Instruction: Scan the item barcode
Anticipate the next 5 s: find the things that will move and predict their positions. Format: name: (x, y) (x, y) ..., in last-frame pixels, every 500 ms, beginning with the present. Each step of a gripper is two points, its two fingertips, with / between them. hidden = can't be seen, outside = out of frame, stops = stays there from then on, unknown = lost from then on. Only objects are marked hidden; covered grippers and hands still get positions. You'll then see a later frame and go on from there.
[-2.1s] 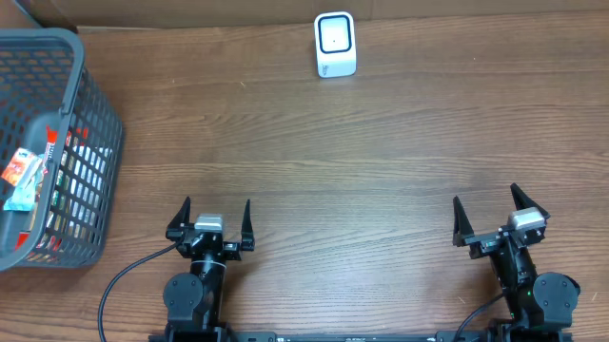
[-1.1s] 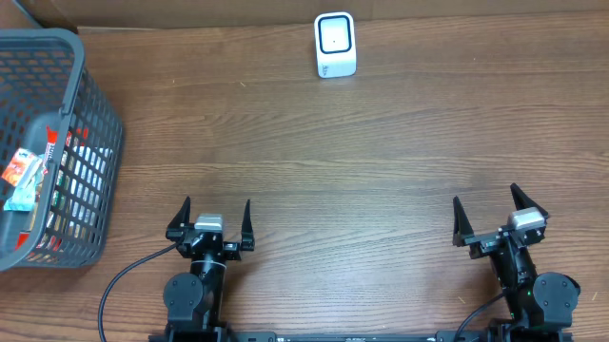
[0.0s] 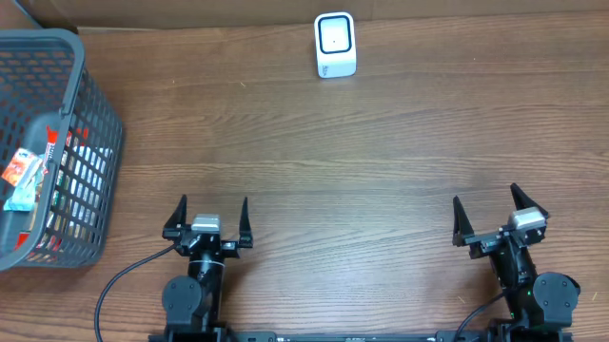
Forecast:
white tube with gold cap: (84, 188) (84, 188) (84, 188) (84, 188) (84, 188) (84, 188) (84, 188) (82, 187) (78, 183) (18, 125) (120, 131)
left gripper: (185, 195)/(245, 197) (151, 180)/(223, 178) (82, 128)/(123, 133) (23, 91)/(39, 100) (5, 110)/(14, 116) (12, 123)/(23, 131) (25, 133)/(40, 146) (34, 137)/(52, 153) (39, 131)/(55, 149) outside outside
right gripper: (456, 197)/(514, 183) (454, 198)/(508, 184) (451, 199)/(505, 185) (449, 200)/(502, 185) (446, 201)/(498, 185) stops

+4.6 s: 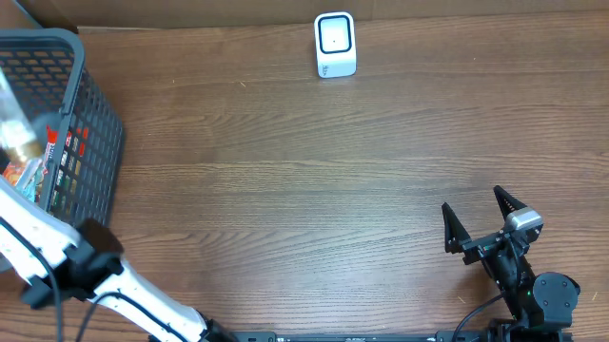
white tube with gold cap: (9, 112) (148, 135) (287, 159) (339, 173) (335, 180) stops
spaghetti pack with red ends: (53, 194) (53, 194) (53, 194) (53, 194) (53, 194) (53, 194) (53, 194) (52, 194) (44, 193) (24, 147) (2, 90)
small orange packet: (20, 167) (20, 167) (20, 167) (20, 167) (20, 167) (20, 167) (20, 167) (20, 167) hidden hidden (12, 205)
teal wipes packet: (26, 184) (26, 184) (26, 184) (26, 184) (26, 184) (26, 184) (26, 184) (26, 184) hidden hidden (22, 199)
left gripper: outside outside (343, 128)/(352, 155) (325, 107)/(337, 131) (251, 71)/(266, 92) (34, 63)/(47, 83) (11, 133)/(26, 142) (23, 161)/(44, 167) (23, 161)/(47, 167) outside outside

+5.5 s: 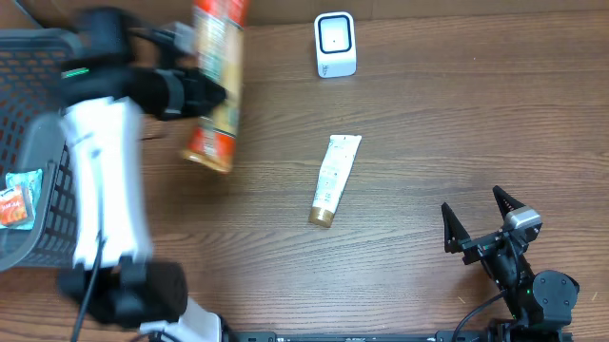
spaghetti pack with red ends: (217, 78) (307, 162) (309, 168) stops
small orange packet: (12, 205) (12, 205) (12, 205) (12, 205) (12, 205) hidden hidden hidden hidden hidden (161, 73)
left gripper: (213, 72)/(225, 97) (306, 144)/(313, 173) (312, 116)/(322, 141) (89, 96)/(99, 109) (1, 120)/(10, 130) (23, 145)/(39, 163) (19, 177)/(38, 186) (17, 187)/(35, 192) (16, 189)/(34, 193) (56, 125)/(75, 136) (158, 75)/(175, 94)

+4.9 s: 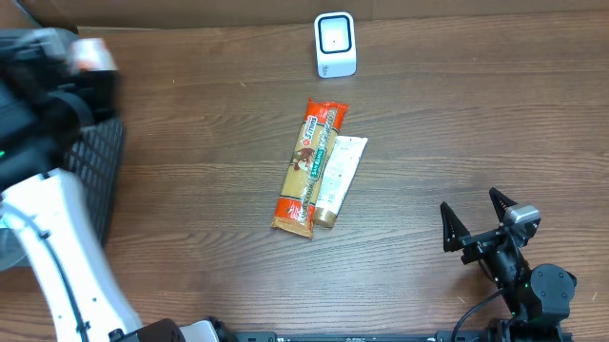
small orange packet: (92, 58) (231, 108) (267, 152) (276, 164) stops
teal wipes packet: (22, 199) (22, 199) (22, 199) (22, 199) (22, 199) (22, 199) (22, 199) (22, 198) (21, 195) (96, 152) (200, 96)
left gripper: (93, 65)/(112, 84) (230, 100)/(243, 120) (272, 130)/(280, 151) (162, 71)/(170, 98) (35, 73)/(47, 92) (9, 138)/(21, 150) (27, 152)/(43, 173) (16, 180)/(38, 187) (17, 187)/(35, 192) (90, 149)/(105, 158) (191, 98)/(202, 113)

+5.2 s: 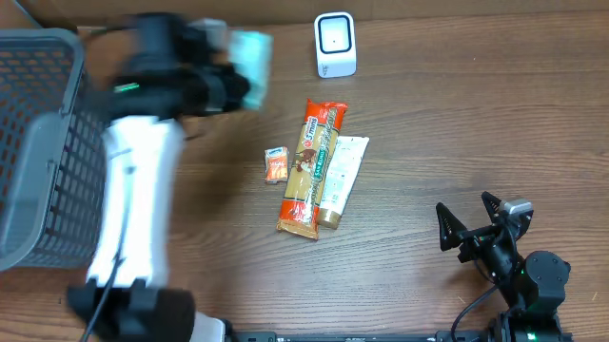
teal wipes packet: (248, 69) (391, 162) (392, 184) (391, 183) (390, 181) stops
left gripper: (238, 74)/(247, 91) (391, 145)/(387, 172) (411, 149)/(410, 178) (348, 111)/(348, 146) (284, 73)/(286, 114) (258, 61)/(261, 104) stops
right gripper: (439, 202)/(484, 192) (439, 201)/(483, 192) (432, 204)/(473, 188) (420, 194)/(452, 192) (408, 184)/(430, 196) (403, 169)/(411, 185) (403, 144)/(407, 161) (394, 158)/(412, 175) (395, 159)/(396, 173) (398, 159)/(395, 172) (402, 160)/(398, 172)

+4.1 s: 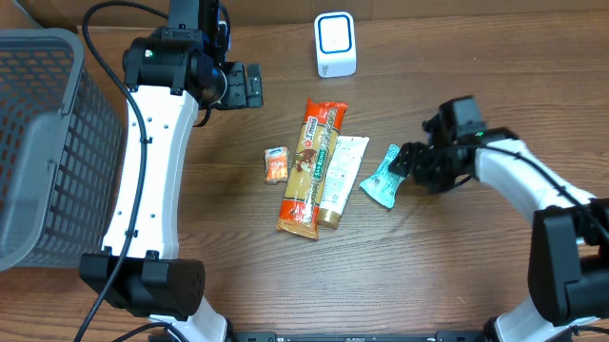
teal wipes packet: (388, 176) (389, 177) (390, 178) (390, 177) (389, 177) (406, 162) (408, 140) (397, 67) hidden (335, 24) (340, 18)
right gripper: (396, 158)/(392, 171) (399, 159)/(395, 172) (402, 161)/(398, 172) (404, 162)/(400, 173) (402, 162)/(399, 173) (421, 151)/(418, 160) (425, 132)/(424, 140) (407, 59)/(407, 73) (373, 10)/(379, 11) (339, 13)/(347, 11) (337, 12)/(345, 10)

